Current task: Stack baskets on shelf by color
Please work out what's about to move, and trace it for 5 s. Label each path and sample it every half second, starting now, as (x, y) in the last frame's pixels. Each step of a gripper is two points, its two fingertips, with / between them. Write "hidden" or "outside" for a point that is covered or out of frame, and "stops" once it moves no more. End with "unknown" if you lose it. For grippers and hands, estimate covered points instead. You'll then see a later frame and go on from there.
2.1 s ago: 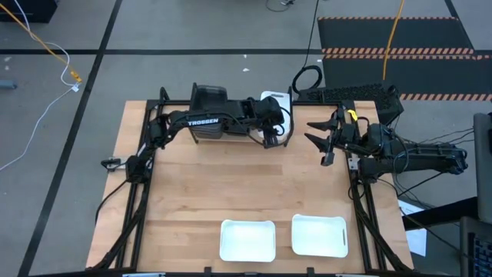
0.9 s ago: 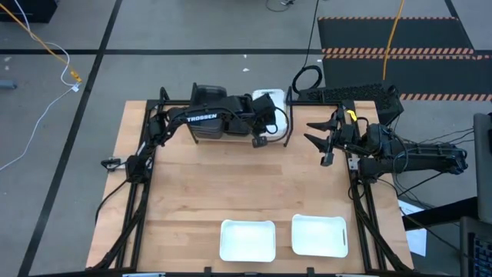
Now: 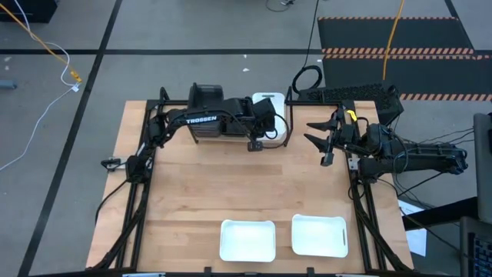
white plastic basket: (248, 241) (248, 241) (248, 241) (248, 241) (248, 241) (237, 227) (238, 224) (253, 184) (263, 116) (264, 104) (266, 104)
robot's left gripper: (263, 133)/(263, 134) (263, 129)/(263, 133) (275, 175)/(281, 179) (272, 217)/(279, 220) (273, 227)/(279, 229) (266, 227)/(269, 229) (255, 228)/(255, 229) (248, 204)/(248, 204) (257, 136)/(257, 137) (265, 122)/(265, 122) (265, 120)/(265, 121)

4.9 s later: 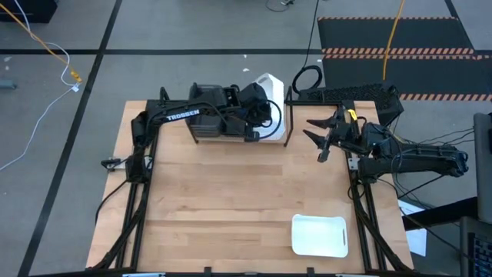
white plastic basket: (266, 103) (264, 106) (266, 113) (267, 112) stops
white plastic basket: (319, 235) (319, 235) (319, 235) (319, 235) (319, 235) (314, 230) (309, 197) (302, 164) (299, 152) (304, 140) (297, 112)
robot's left gripper: (265, 121)/(265, 122) (266, 115)/(266, 118) (263, 113)/(262, 125) (287, 163)/(281, 174) (296, 216)/(287, 220) (294, 223)/(290, 224) (284, 202)/(282, 203) (283, 190)/(283, 191) (285, 170)/(285, 170) (295, 170)/(295, 171) (283, 129)/(283, 129)
robot's right gripper: (304, 129)/(307, 121) (303, 129)/(306, 120) (303, 129)/(306, 121) (304, 129)/(308, 120) (306, 128)/(309, 120) (304, 132)/(308, 125) (307, 128)/(310, 121) (310, 130)/(312, 122) (312, 123)/(316, 116) (317, 117)/(323, 111) (316, 122)/(323, 115)

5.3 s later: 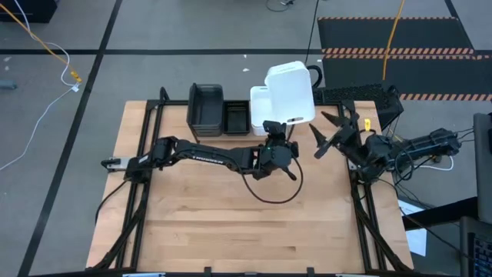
white plastic basket: (291, 93) (301, 100) (306, 112) (303, 151) (301, 189) (299, 203) (299, 201) (295, 175) (291, 135) (273, 100) (268, 98)
robot's left gripper: (286, 123)/(286, 123) (297, 131)/(297, 131) (304, 153)/(303, 157) (284, 181)/(278, 187) (274, 202)/(270, 207) (277, 200)/(268, 210) (269, 203)/(268, 204) (270, 202)/(270, 202) (270, 158)/(270, 158) (264, 121)/(264, 121) (263, 119)/(263, 119)
robot's right gripper: (310, 124)/(321, 113) (316, 113)/(322, 109) (330, 110)/(330, 110) (311, 153)/(311, 153) (303, 180)/(303, 180) (298, 181)/(298, 181) (295, 179)/(295, 179) (297, 182)/(294, 175) (309, 167)/(306, 153) stops

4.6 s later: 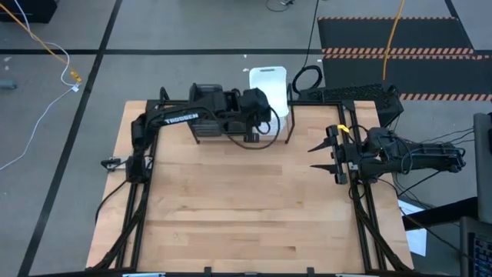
white plastic basket: (269, 93) (268, 99) (268, 106) (269, 113) (268, 115) (268, 115) (268, 110) stops
robot's left gripper: (263, 118)/(263, 118) (263, 119)/(263, 119) (261, 122)/(261, 123) (262, 124)/(262, 130) (267, 119)/(268, 128) (270, 144)/(269, 152) (269, 130)/(269, 138) (265, 126)/(266, 136) (220, 131)/(221, 139) (201, 141)/(201, 142) (203, 144)/(203, 144)
robot's right gripper: (311, 165)/(308, 152) (310, 165)/(308, 152) (310, 165)/(308, 152) (310, 166)/(308, 152) (308, 160)/(307, 147) (307, 157)/(307, 144) (307, 157)/(307, 144) (303, 138)/(306, 128) (303, 157)/(303, 157) (309, 160)/(309, 160) (306, 164)/(306, 164)

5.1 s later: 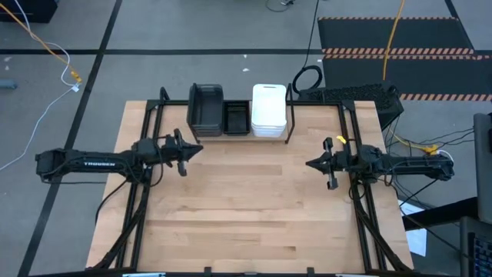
robot's left gripper: (204, 147)/(204, 148) (199, 147)/(199, 147) (192, 145)/(193, 146) stops

